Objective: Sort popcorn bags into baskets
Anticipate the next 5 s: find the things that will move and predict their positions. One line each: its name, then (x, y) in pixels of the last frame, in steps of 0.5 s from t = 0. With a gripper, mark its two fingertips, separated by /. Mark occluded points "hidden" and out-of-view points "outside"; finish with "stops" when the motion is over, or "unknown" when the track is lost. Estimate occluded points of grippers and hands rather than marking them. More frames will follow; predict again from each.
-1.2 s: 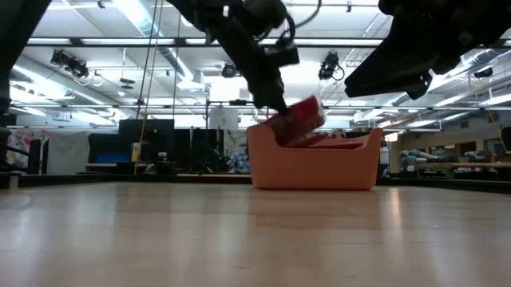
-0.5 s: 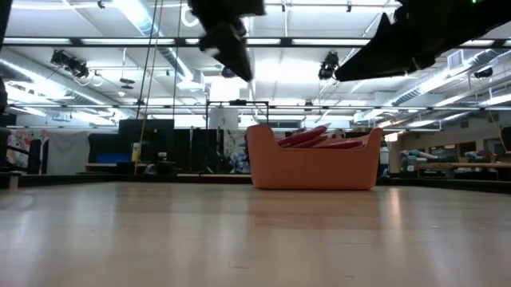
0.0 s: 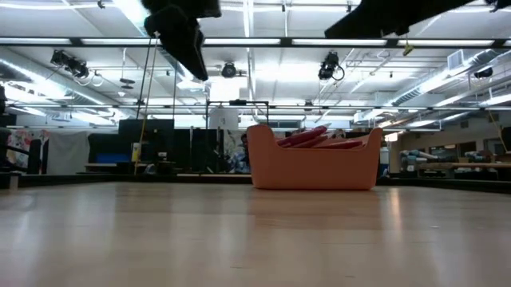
robot's left gripper: (208, 79)/(206, 79) (176, 66)/(175, 62) (153, 37)/(153, 28) (148, 46)/(147, 35) (142, 61)/(139, 50) (138, 79)/(133, 71) (135, 73)/(128, 66) (135, 77)/(127, 73) stops
robot's right gripper: (328, 32)/(334, 31) (334, 31)/(336, 35) (374, 22)/(376, 28) (386, 23)/(389, 29) outside/(408, 8) outside/(424, 10) outside/(436, 7) (445, 2)/(436, 12) stops

